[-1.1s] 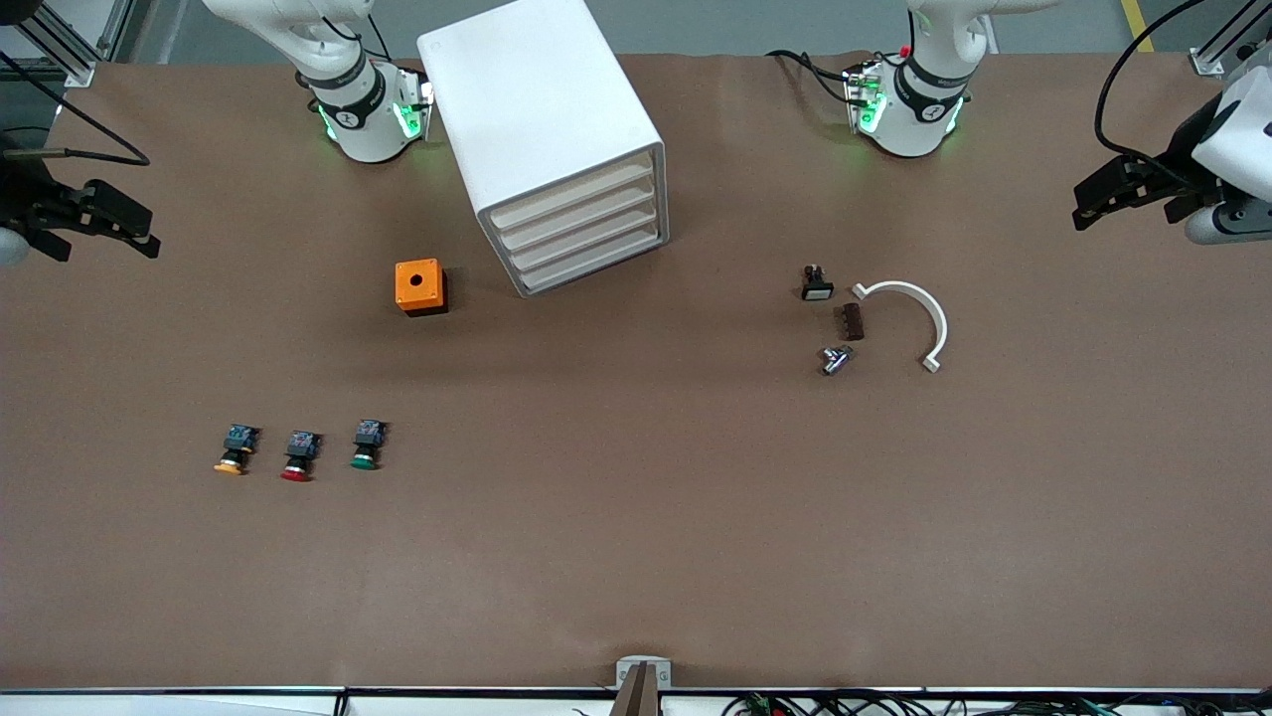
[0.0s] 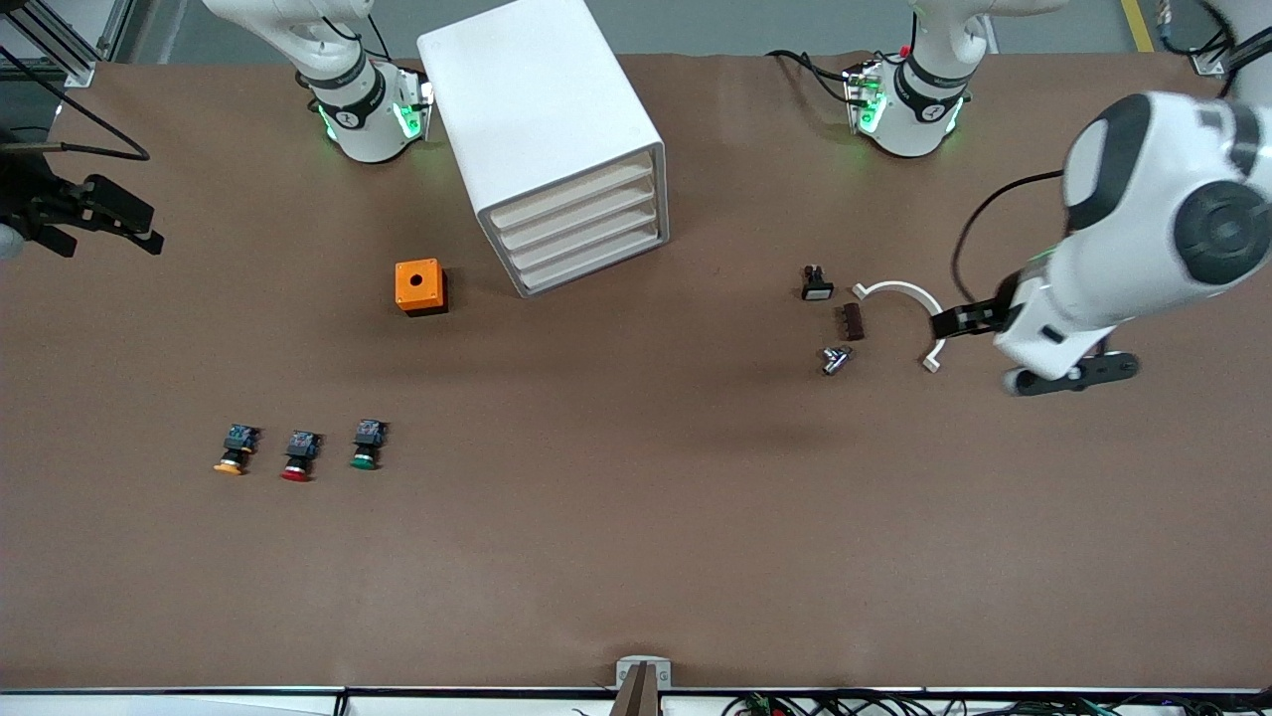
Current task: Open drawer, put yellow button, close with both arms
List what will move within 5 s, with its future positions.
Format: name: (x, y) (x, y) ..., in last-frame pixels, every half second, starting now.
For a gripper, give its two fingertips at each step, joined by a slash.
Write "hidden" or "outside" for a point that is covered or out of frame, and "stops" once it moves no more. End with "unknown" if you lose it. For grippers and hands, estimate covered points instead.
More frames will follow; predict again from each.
yellow push button: (236, 450) (236, 450) (236, 450) (236, 450) (236, 450) (236, 450) (236, 449) (236, 429) (281, 360) (415, 297) (524, 252)
white cabinet drawer: (541, 115) (541, 115) (541, 115) (541, 115) (541, 115) (541, 115) (541, 116) (555, 145) (591, 224) stops
robot's left gripper: (946, 328)/(1014, 315) (783, 342)/(828, 300) (694, 322)/(710, 264) (649, 291)/(640, 238) (612, 239)/(603, 214) (592, 203)/(584, 177) (587, 190)/(583, 176) (595, 208)/(593, 201) (642, 290)/(639, 276) (704, 353)/(692, 301) (769, 388)/(771, 324)
robot's right gripper: (78, 250)/(158, 247) (73, 265)/(150, 266) (66, 355)/(128, 364) (146, 410)/(200, 417) (194, 430)/(244, 438) (210, 438)/(259, 444) (224, 443)/(249, 445) (218, 428)/(240, 432) (271, 340)/(293, 353) (441, 270)/(460, 289) (535, 229)/(550, 249)

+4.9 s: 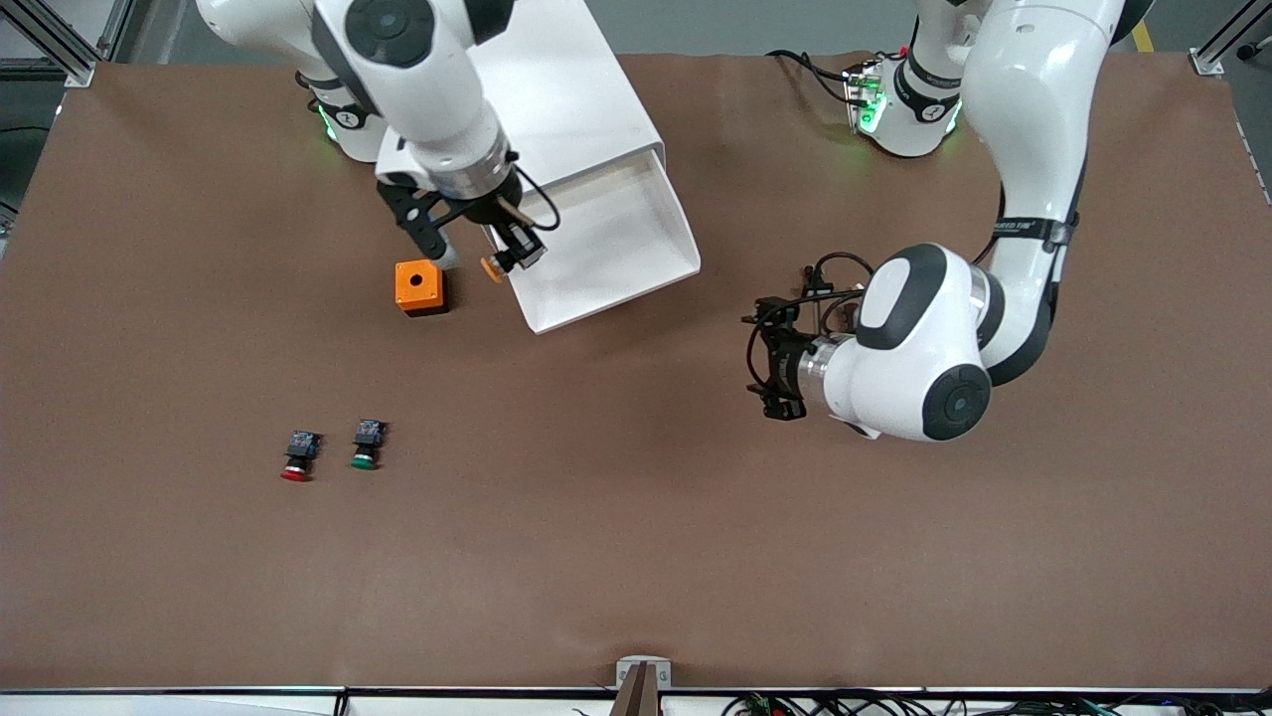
yellow push button: (503, 261) (559, 244) (579, 252) (583, 262) (577, 249) hidden hidden hidden hidden hidden hidden
white cabinet drawer: (588, 229) (588, 229) (588, 229) (587, 226) (579, 209) (556, 154) (541, 117) stops
robot's left gripper: (753, 381)/(748, 319) (783, 398)/(808, 339) (759, 395)/(805, 352) (689, 366)/(741, 336) (632, 318)/(684, 292) (589, 257)/(639, 231) (575, 224)/(623, 197) (598, 262)/(645, 232) (742, 383)/(790, 341) (910, 399)/(968, 358) (1022, 311)/(1100, 291)
robot's right gripper: (517, 239)/(533, 259) (577, 226)/(591, 246) (594, 232)/(606, 254) (561, 237)/(600, 280) (375, 301)/(439, 325) (161, 313)/(233, 316) (94, 301)/(168, 302) (84, 300)/(159, 303) (84, 279)/(162, 277) (60, 255)/(141, 254) (72, 256)/(152, 255)

